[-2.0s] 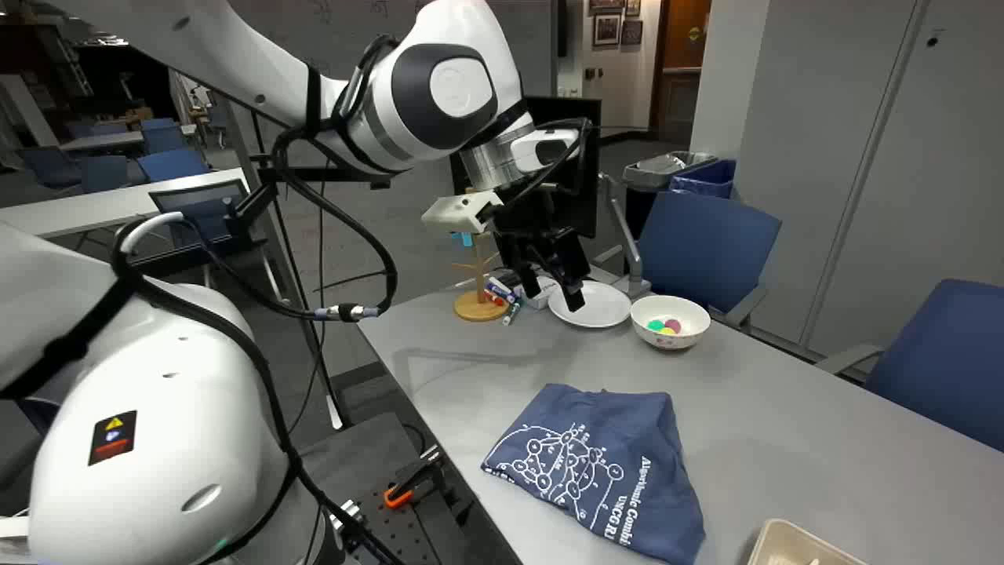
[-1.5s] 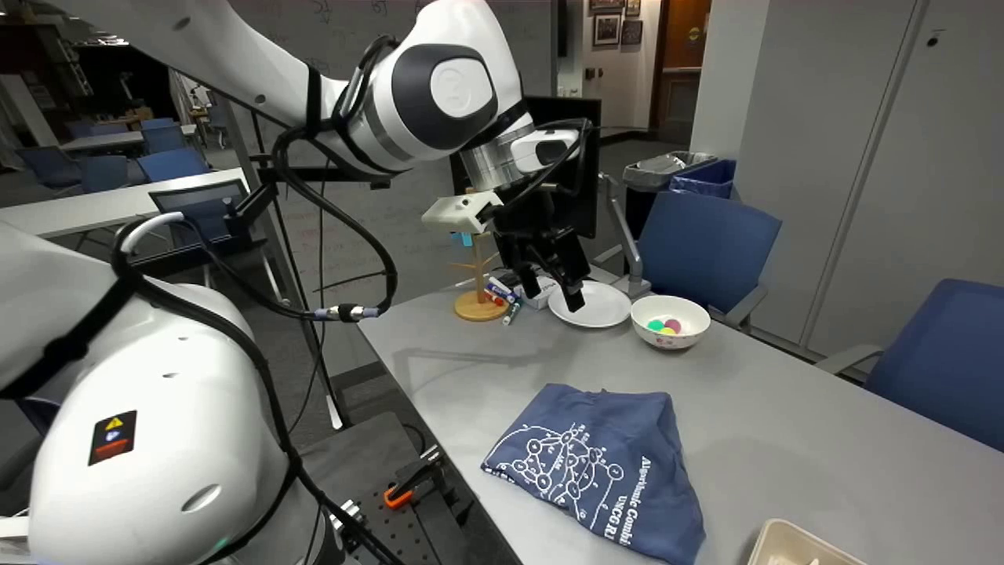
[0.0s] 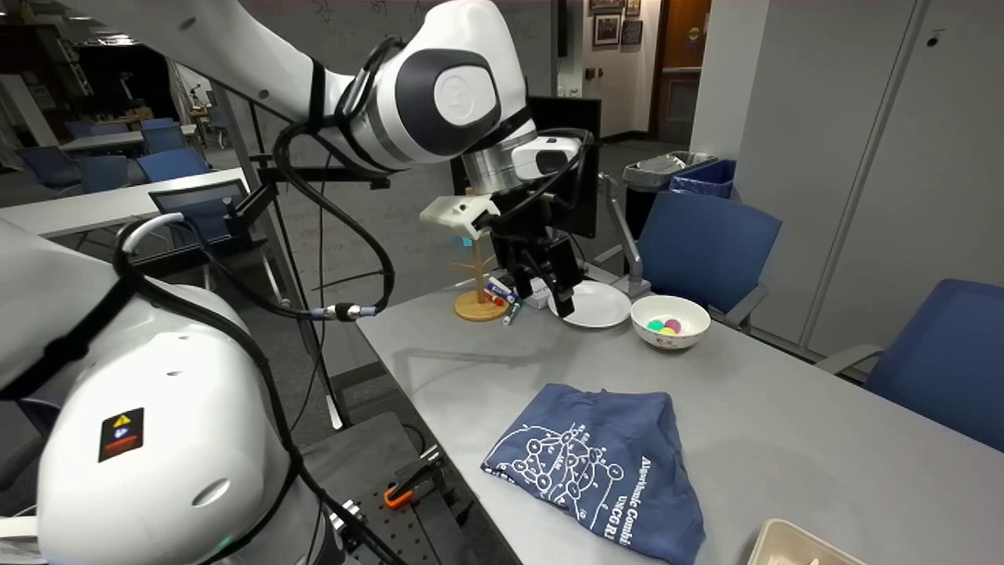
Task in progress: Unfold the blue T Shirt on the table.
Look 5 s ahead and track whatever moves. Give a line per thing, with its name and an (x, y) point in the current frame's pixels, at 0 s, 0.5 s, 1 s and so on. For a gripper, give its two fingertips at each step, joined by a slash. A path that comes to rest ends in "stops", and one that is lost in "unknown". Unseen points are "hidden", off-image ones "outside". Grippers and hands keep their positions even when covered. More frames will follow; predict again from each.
gripper: (567, 312)/(530, 296) (561, 316)/(524, 299) (558, 319)/(523, 301) (572, 301)/(537, 283) (575, 303)/(541, 285) (585, 323)/(551, 305) (608, 355)/(573, 335) (608, 361)/(574, 341) (628, 374)/(586, 352) (645, 386)/(600, 365) (652, 397)/(606, 377)

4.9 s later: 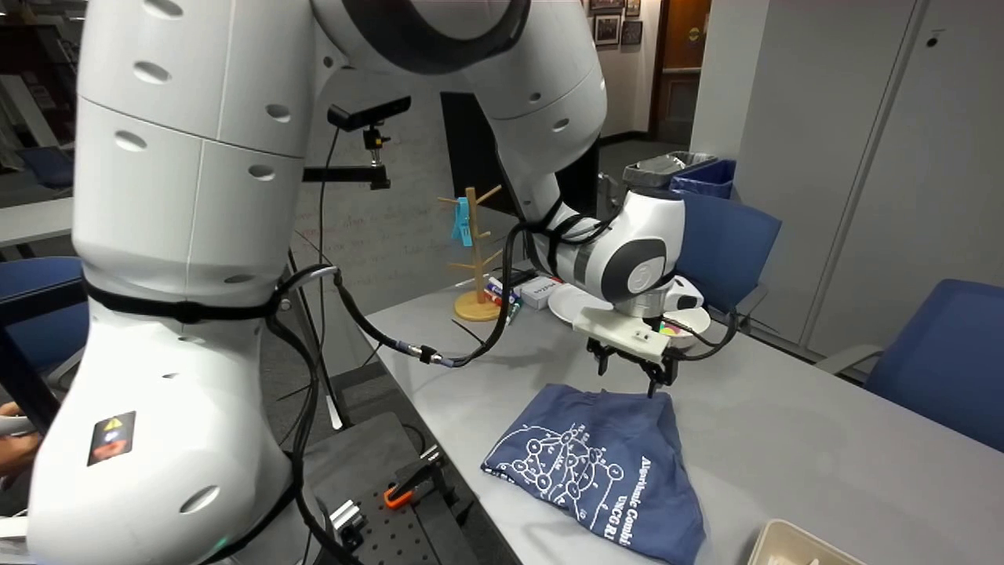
blue T-shirt: (606, 466) (606, 466) (606, 466) (606, 466) (607, 466) (673, 421) (725, 360) (763, 294) (800, 227) (855, 225) (781, 303)
gripper: (650, 394)/(605, 374) (669, 405)/(623, 390) (664, 411)/(637, 403) (649, 420)/(638, 417) (653, 412)/(650, 411) (710, 335)/(708, 336) (752, 236)/(750, 237) (795, 118)/(792, 120) (833, 19)/(830, 22) (903, 9)/(899, 12) (800, 104)/(797, 105)

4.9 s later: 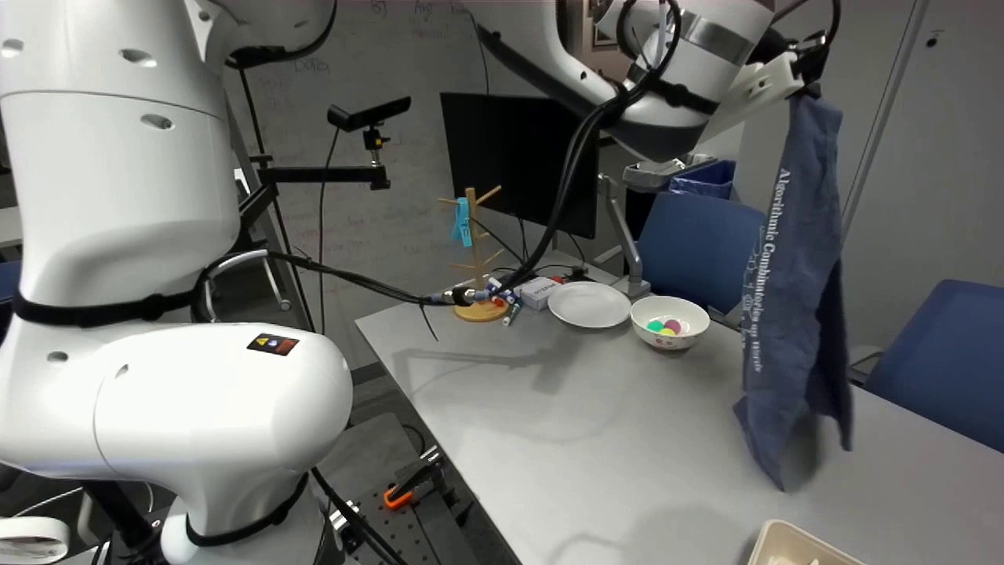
blue T-shirt: (795, 298) (689, 338) (776, 322) (876, 302) (827, 343) (752, 391) (678, 393) (642, 404) stops
gripper: (815, 92)/(811, 94) (701, 189)/(698, 190) (786, 181)/(782, 182) (942, 54)/(937, 57) (849, 112)/(846, 115) (660, 252)/(658, 253) (546, 280)/(544, 280) (482, 305)/(461, 307) (486, 357)/(441, 358) (554, 376)/(506, 371) (557, 406)/(512, 389)

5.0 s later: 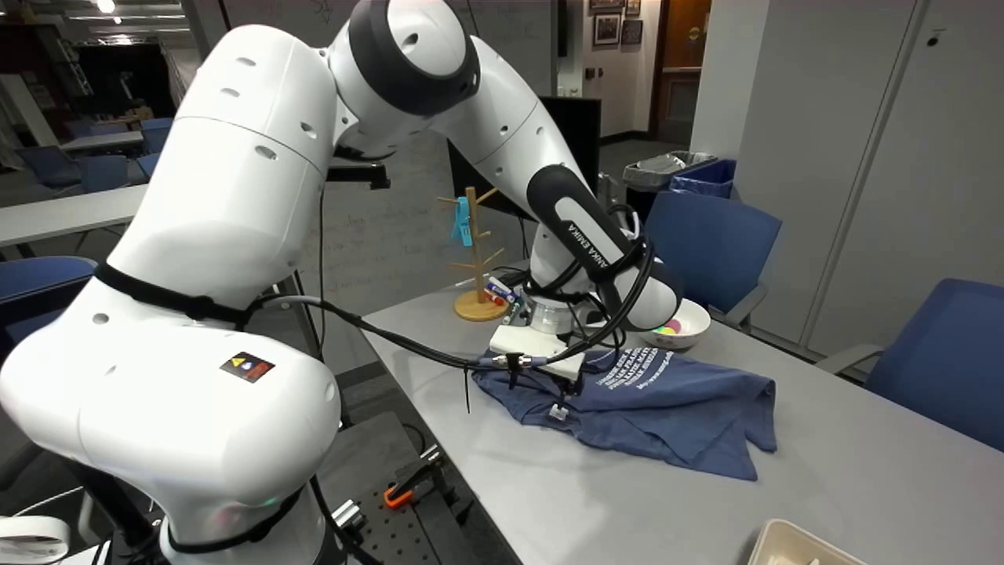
blue T-shirt: (640, 405) (640, 405) (640, 405) (640, 405) (638, 408) (637, 424) (639, 453) (640, 469) stops
gripper: (557, 406)/(512, 389) (581, 410)/(539, 394) (601, 431)/(558, 414) (629, 436)/(583, 427) (629, 450)/(582, 438) (629, 483)/(581, 463) (623, 538)/(575, 503) (624, 552)/(573, 516) (631, 551)/(577, 520) (629, 454)/(573, 430) (644, 421)/(587, 403)

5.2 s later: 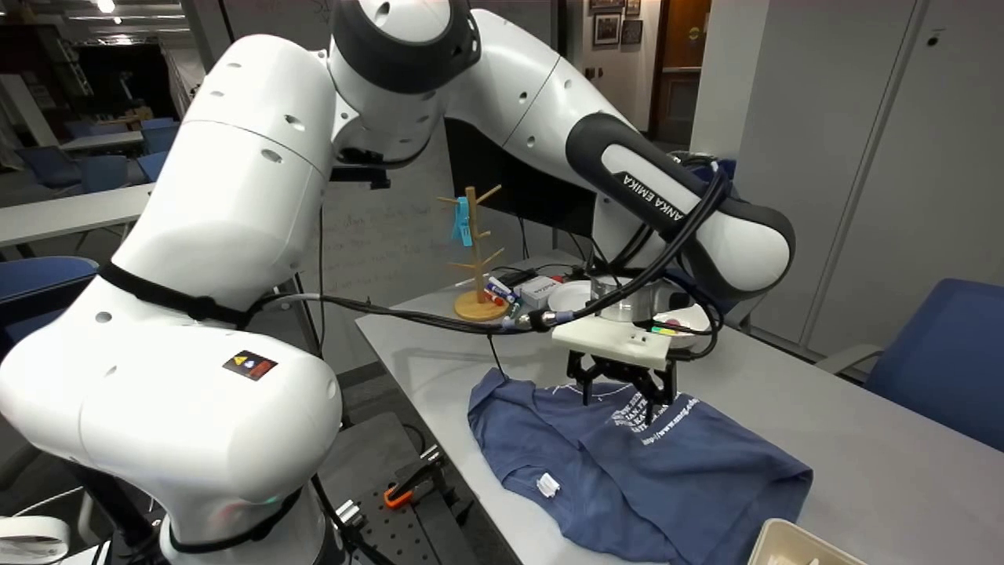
gripper: (645, 422)/(588, 405) (628, 431)/(575, 422) (627, 448)/(576, 448) (632, 458)/(587, 461) (626, 466)/(610, 467) (629, 465)/(627, 465) (636, 434)/(631, 435) (637, 437)/(600, 441) (645, 461)/(608, 464) (636, 479)/(632, 479) (647, 470)/(647, 470)

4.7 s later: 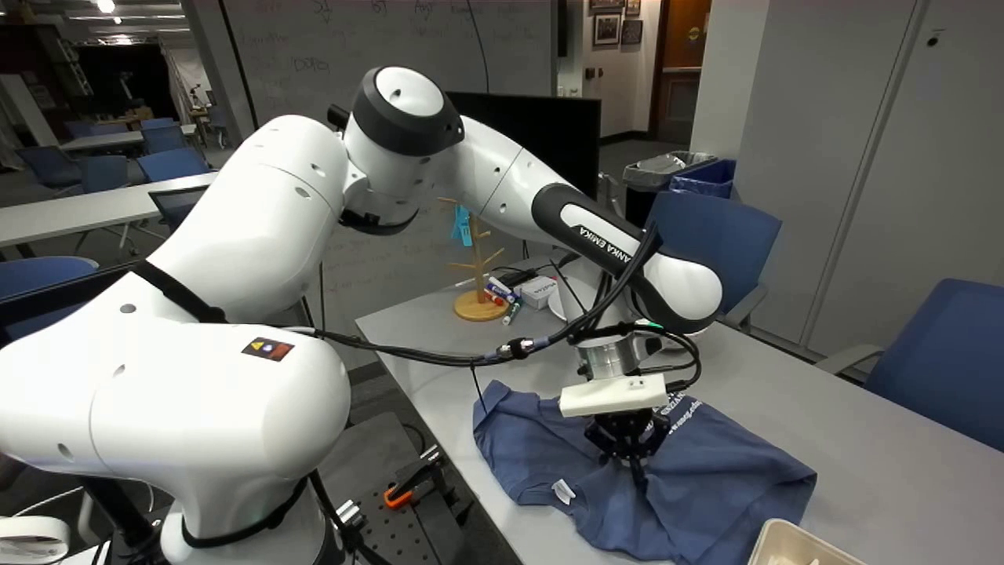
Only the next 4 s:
blue T-shirt: (645, 474) (646, 464) (648, 454) (645, 440) (642, 439) (639, 442) stops
gripper: (638, 479)/(637, 479) (674, 438)/(674, 438) (671, 340)/(671, 341) (657, 301)/(657, 301) (640, 304)/(639, 304) (637, 309)/(637, 309) (644, 318)/(625, 318) (645, 329)/(603, 325) (659, 321)/(605, 311)

